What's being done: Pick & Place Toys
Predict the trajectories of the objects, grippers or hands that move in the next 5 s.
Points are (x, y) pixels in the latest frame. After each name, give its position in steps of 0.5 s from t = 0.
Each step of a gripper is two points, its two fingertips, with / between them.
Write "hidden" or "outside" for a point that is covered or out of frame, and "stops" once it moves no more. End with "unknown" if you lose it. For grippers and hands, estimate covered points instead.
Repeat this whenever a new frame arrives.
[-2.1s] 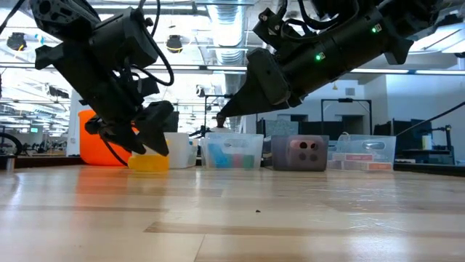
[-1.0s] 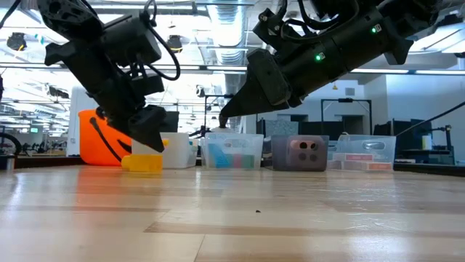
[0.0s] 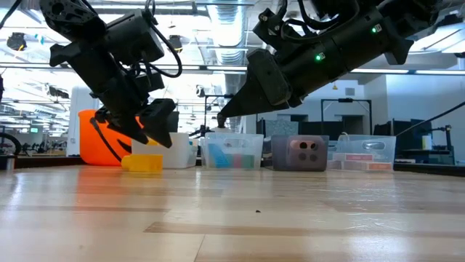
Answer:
yellow toy block: (142, 163) (140, 163) (130, 162) (130, 162) (130, 162) (130, 162) (134, 163) (138, 161) (146, 150) (153, 138) (156, 141)
robot's left gripper: (147, 142)/(169, 145) (139, 155)/(161, 159) (130, 140)/(154, 139) (96, 159)/(127, 156) (105, 168)/(138, 158) (110, 167)/(143, 155) (123, 172)/(152, 168) (127, 170)/(144, 172) (159, 112)/(174, 109) (148, 107)/(167, 106) (149, 104)/(170, 100)
robot's right gripper: (224, 114)/(238, 113) (224, 114)/(238, 113) (224, 114)/(238, 113) (225, 115)/(239, 114) (225, 115)/(239, 114) (225, 115)/(239, 114) (225, 116)/(239, 115) (225, 117)/(239, 115) (225, 116)/(239, 115) (223, 112)/(236, 112) (270, 24)/(278, 23)

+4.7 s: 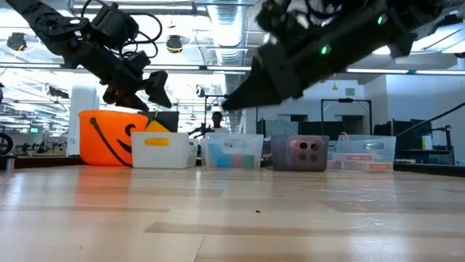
yellow toy block: (156, 134) (156, 146) stops
robot's left gripper: (149, 109)/(170, 106) (153, 95)/(169, 84) (141, 45)/(128, 9) (127, 76)/(109, 42) (120, 73)/(93, 35) (122, 73)/(98, 35) stops
robot's right gripper: (224, 109)/(235, 107) outside outside/(370, 20) (401, 7)/(369, 35) (391, 35)/(364, 60) (383, 43)/(359, 66) stops

